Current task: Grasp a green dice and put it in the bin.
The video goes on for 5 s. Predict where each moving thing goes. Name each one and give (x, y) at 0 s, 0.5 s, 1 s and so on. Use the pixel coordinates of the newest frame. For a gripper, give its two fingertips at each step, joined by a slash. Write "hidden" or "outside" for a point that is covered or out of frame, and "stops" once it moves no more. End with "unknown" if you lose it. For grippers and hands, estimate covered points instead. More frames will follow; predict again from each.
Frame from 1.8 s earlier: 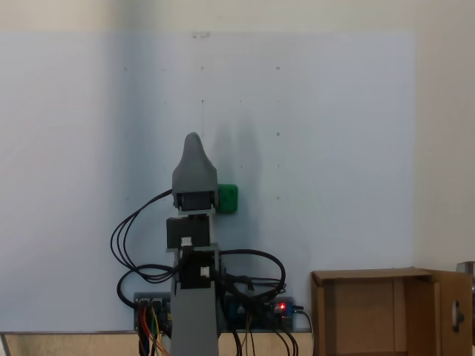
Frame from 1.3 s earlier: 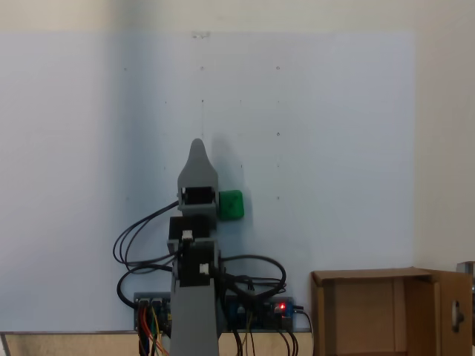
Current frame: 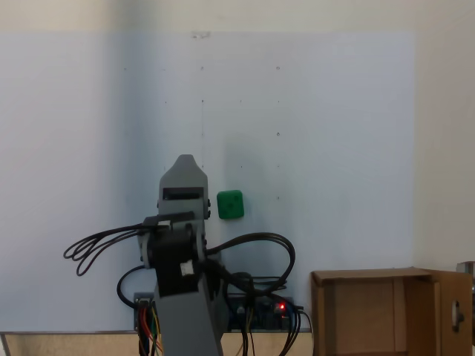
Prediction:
gripper: (184, 161)/(186, 203) (204, 153)/(202, 196) (217, 155)/(220, 198) (227, 165)/(230, 208) (246, 171)/(244, 214) (228, 178)/(231, 220) (216, 189)/(221, 229) (223, 179)/(225, 219) (223, 181)/(223, 220) (226, 172)/(227, 210) (221, 179)/(222, 217)

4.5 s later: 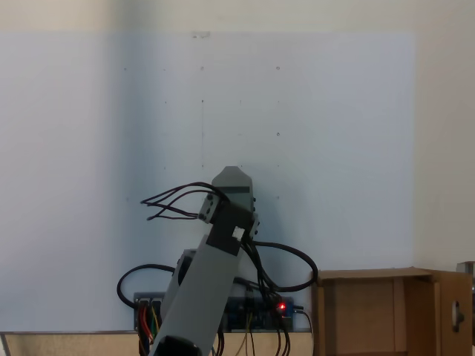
gripper: (226, 172)/(227, 210) (221, 179)/(222, 217) (223, 185)/(219, 222) (229, 177)/(224, 212) (234, 177)/(227, 213) (235, 178)/(228, 214) (233, 190)/(228, 213) (240, 181)/(236, 199) (258, 166)/(253, 187) (322, 182)/(308, 200) (382, 251)/(360, 259)

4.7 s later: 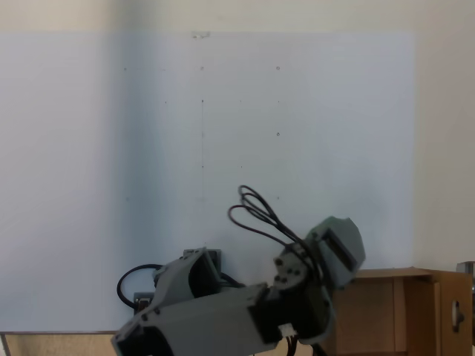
green dice: hidden (390, 294) (378, 303) (365, 311) (352, 320) stops
gripper: (348, 216)/(329, 230) (419, 279)/(393, 284) (424, 336)/(399, 334) (446, 337)/(398, 334) outside/(439, 304) (376, 77)/(337, 111) (167, 33)/(171, 82) (199, 58)/(197, 98) (221, 70)/(215, 102) (216, 108)/(211, 133) (215, 105)/(211, 119)

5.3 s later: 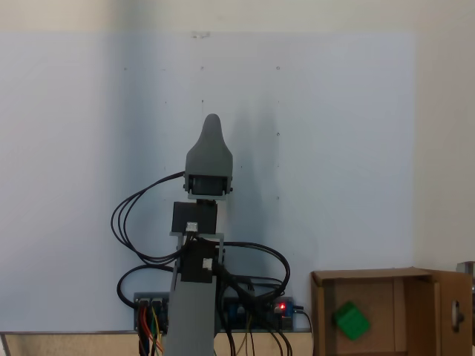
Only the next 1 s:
gripper: (212, 108)/(209, 115) (211, 110)/(208, 119) (201, 118)/(199, 130)

